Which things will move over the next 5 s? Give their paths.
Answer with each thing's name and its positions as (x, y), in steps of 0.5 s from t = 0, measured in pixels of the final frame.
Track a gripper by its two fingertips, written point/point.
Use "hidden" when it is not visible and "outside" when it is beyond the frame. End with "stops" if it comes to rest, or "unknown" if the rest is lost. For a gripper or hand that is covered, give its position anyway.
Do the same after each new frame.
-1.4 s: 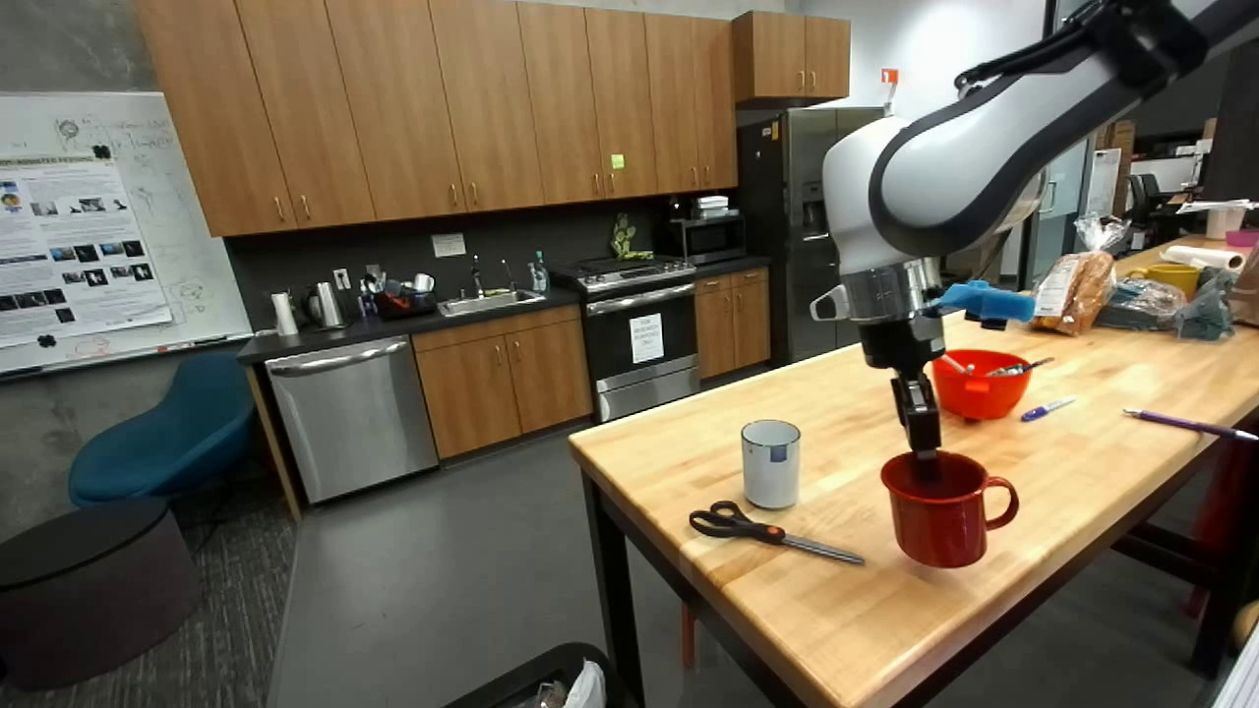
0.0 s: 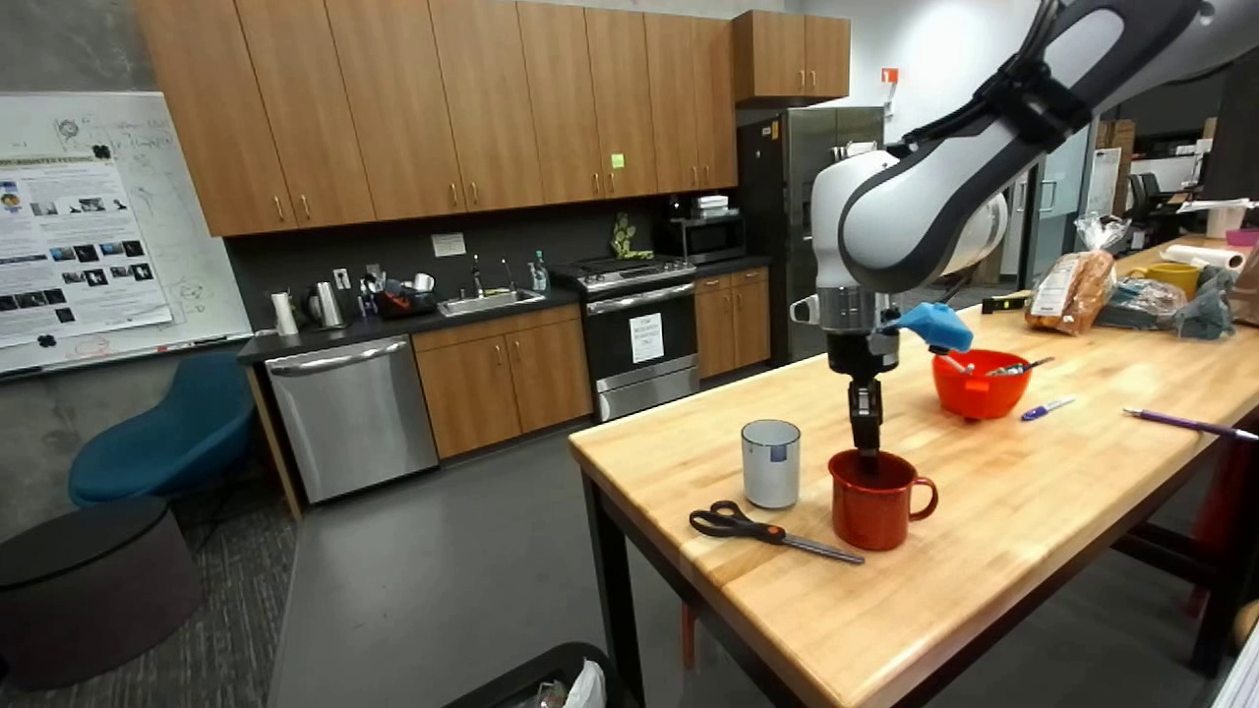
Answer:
gripper: (870, 470)/(870, 477) (872, 441)/(872, 462) (900, 399)/(901, 428) (952, 325)/(940, 357) (1013, 254)/(986, 284) (1021, 247)/(991, 275) (1020, 247)/(990, 275) (965, 246)/(940, 274) (948, 237)/(920, 267) stops

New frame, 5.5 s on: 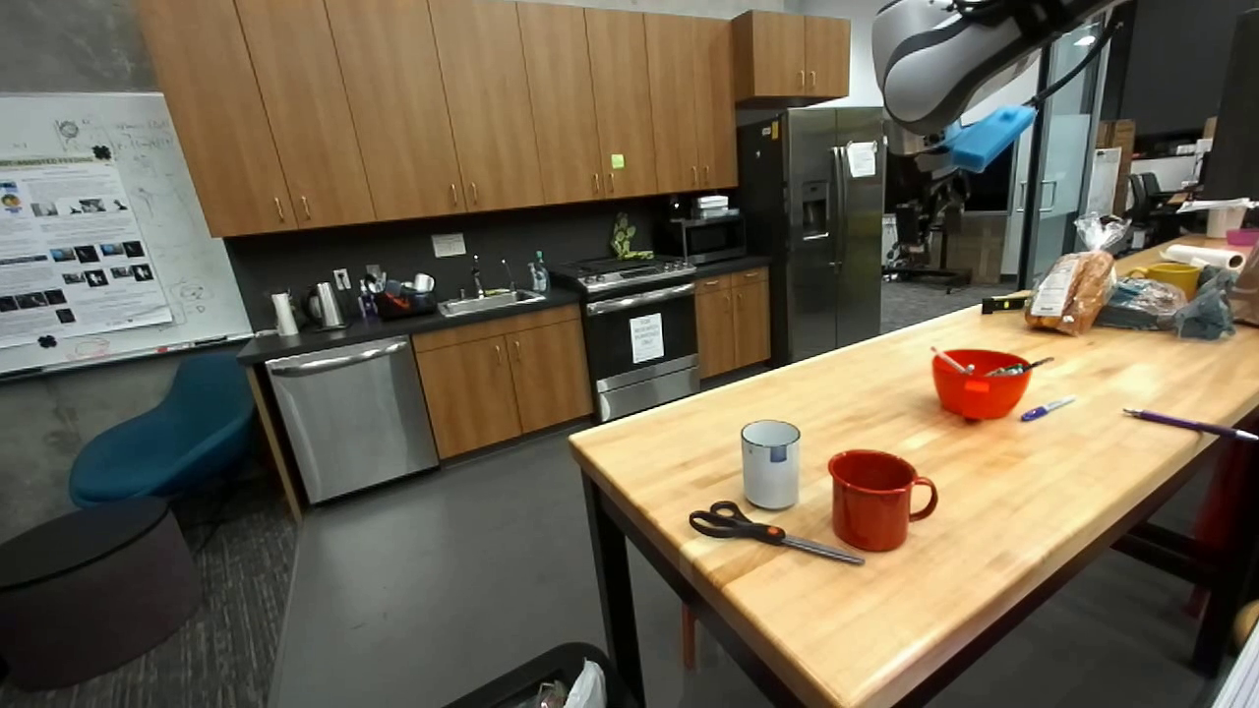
gripper: (953, 237)/(925, 266) (1045, 227)/(1020, 253) (1122, 237)/(1104, 256) (1166, 261)/(1147, 280) (1158, 303)/(1136, 322) (1183, 333)/(1160, 352) (1198, 357)/(1175, 377) (1191, 375)/(1169, 397) (1185, 391)/(1164, 414) (1179, 405)/(1160, 428) (1166, 404)/(1159, 412)

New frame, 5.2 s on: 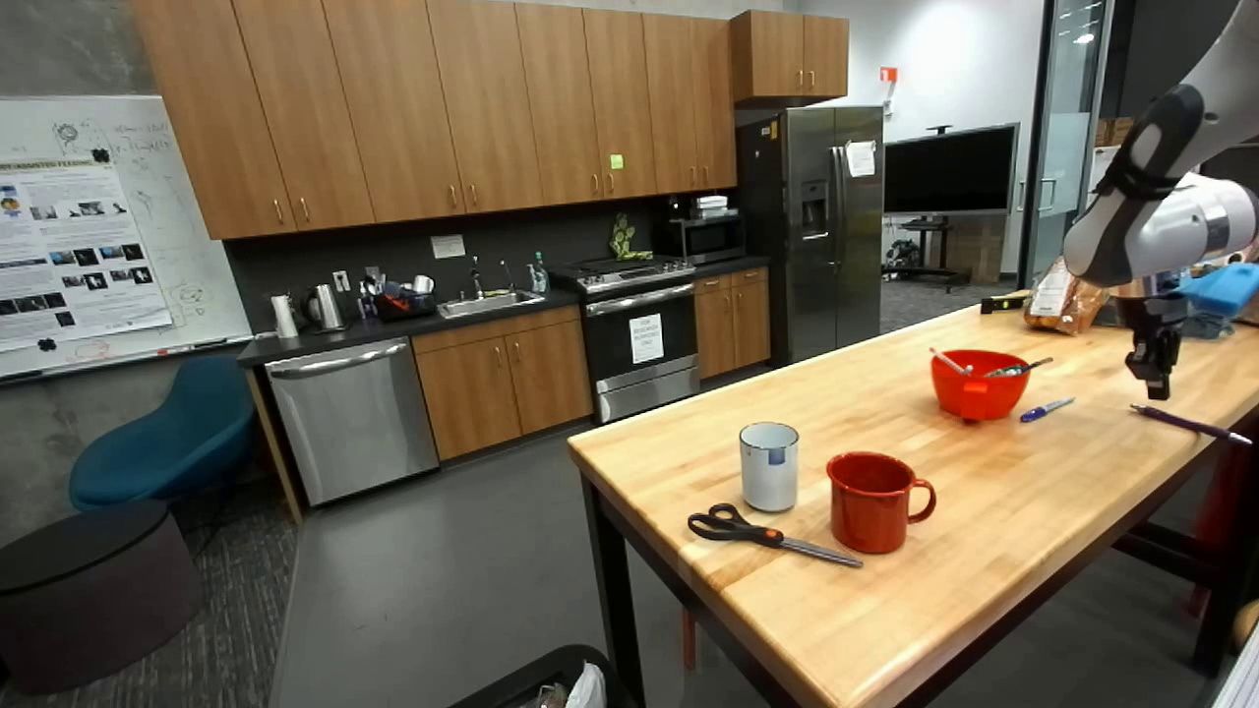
purple pen: (1190, 425) (1190, 425) (1190, 425) (1190, 425) (1190, 425) (1191, 424) (1188, 413) (1140, 367) (1075, 333) (1016, 319) (958, 308)
gripper: (1160, 399)/(1158, 401) (1171, 398)/(1164, 406) (1189, 383)/(1159, 394) (1198, 393)/(1161, 405) (1193, 407)/(1157, 421) (1186, 416)/(1163, 426) (1175, 416)/(1170, 418) (1124, 367)/(1121, 369) (1059, 327)/(1059, 328) (1003, 322)/(1005, 322) (948, 303)/(949, 304)

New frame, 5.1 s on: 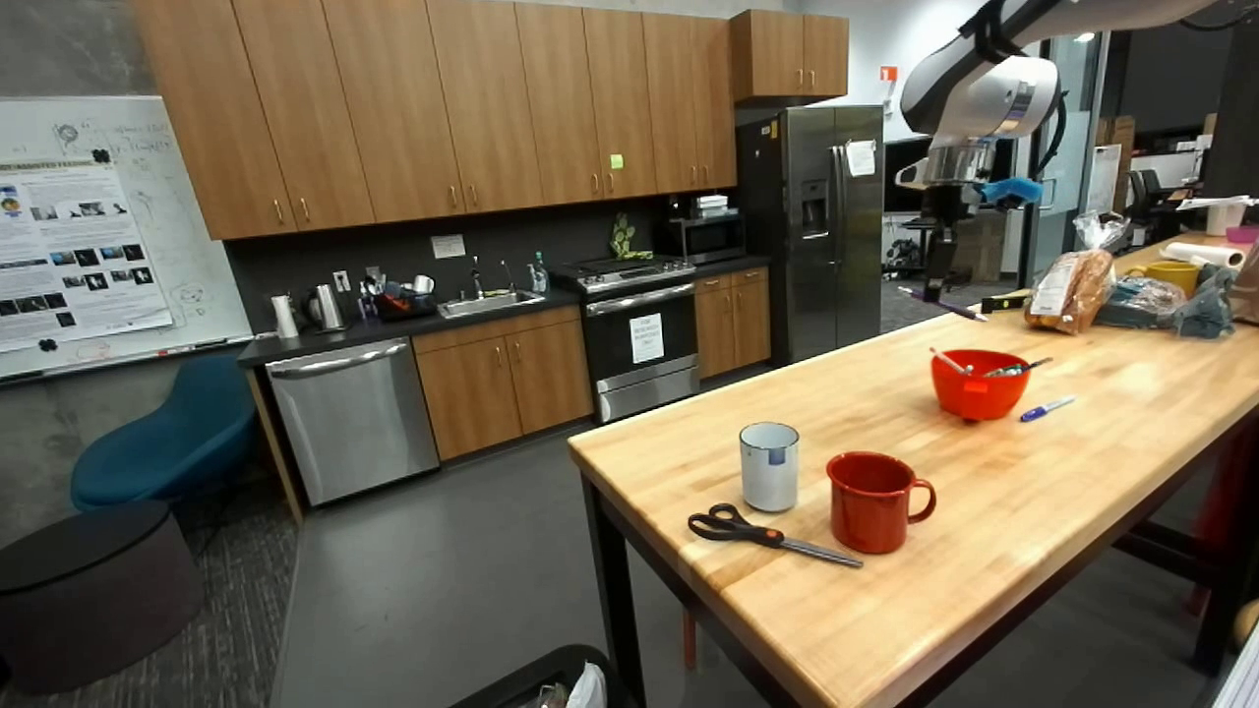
purple pen: (942, 305) (898, 333) (918, 347) (931, 360) (938, 363) (950, 364) stops
gripper: (928, 305)/(929, 306) (886, 330)/(886, 330) (921, 331)/(920, 331) (916, 357)/(914, 357) (923, 358)/(920, 358) (940, 356)/(933, 355) (912, 324)/(898, 322) (937, 281)/(902, 279) (1044, 272)/(991, 271) (1115, 279)/(1047, 283) (1140, 319)/(1067, 326)

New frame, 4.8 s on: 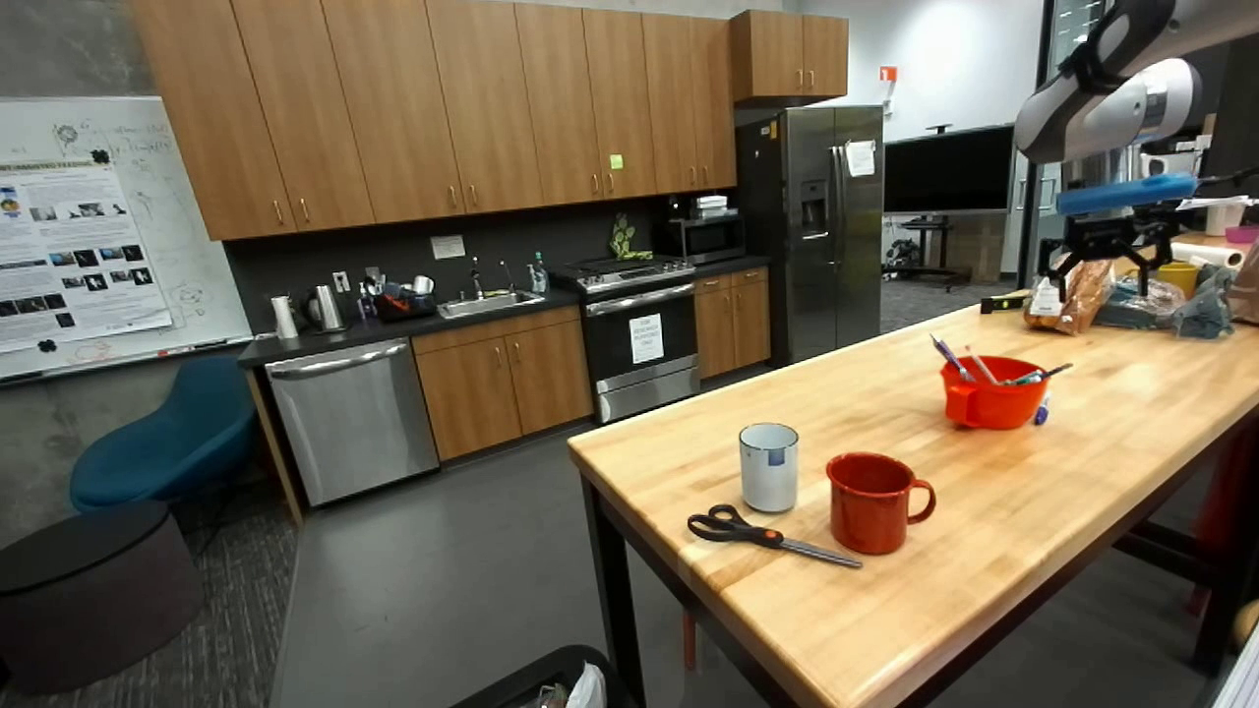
blue and white pen: (1043, 407) (1043, 407) (1043, 407) (1043, 407) (1043, 407) (1044, 391) (1047, 370) (1034, 305) (979, 303) (970, 305) (961, 327)
gripper: (1139, 299)/(1066, 305) (1121, 346)/(1051, 350) (1090, 378)/(1026, 380) (1084, 397)/(1022, 398) (1059, 399)/(1031, 399) (1059, 401)/(1051, 401) (1059, 368)/(1051, 368) (1047, 295)/(1040, 295) (981, 294)/(975, 294) (985, 283)/(979, 284) (968, 306)/(962, 307)

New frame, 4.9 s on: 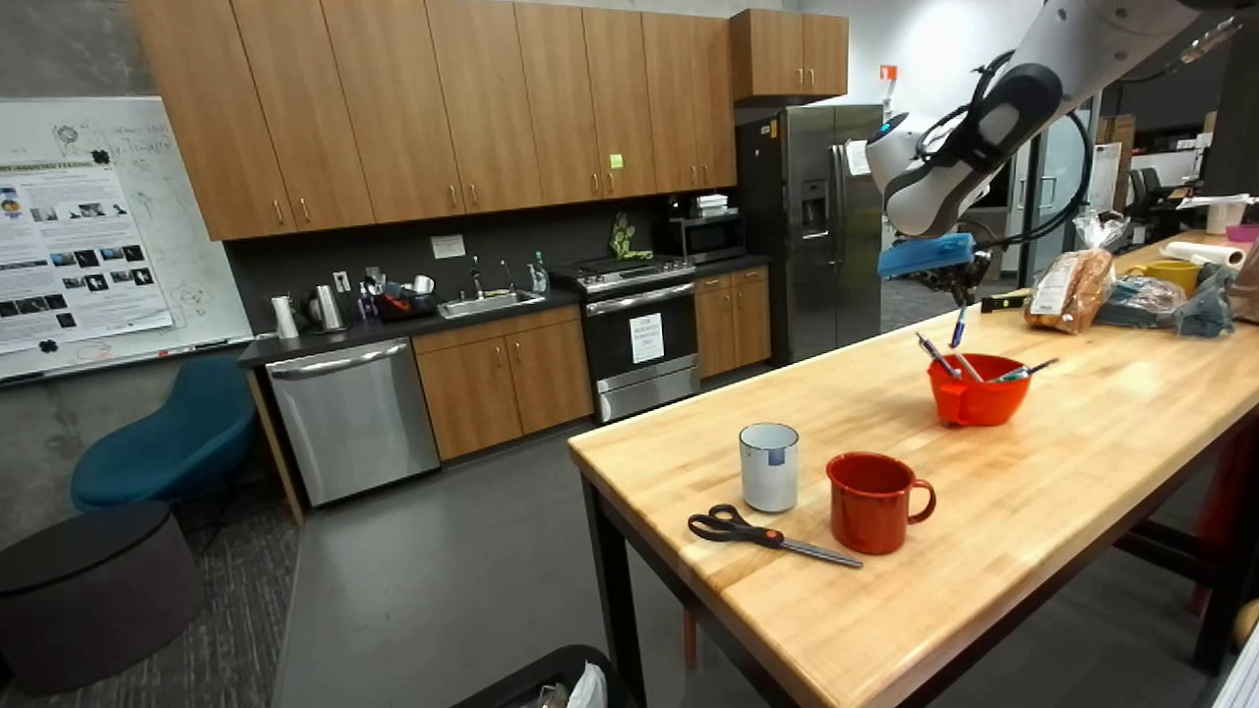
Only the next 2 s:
blue and white pen: (960, 324) (969, 345) (978, 365) stops
gripper: (970, 304)/(964, 304) (983, 320)/(977, 322) (994, 342)/(981, 345) (993, 318)/(950, 326) (963, 295)/(904, 306)

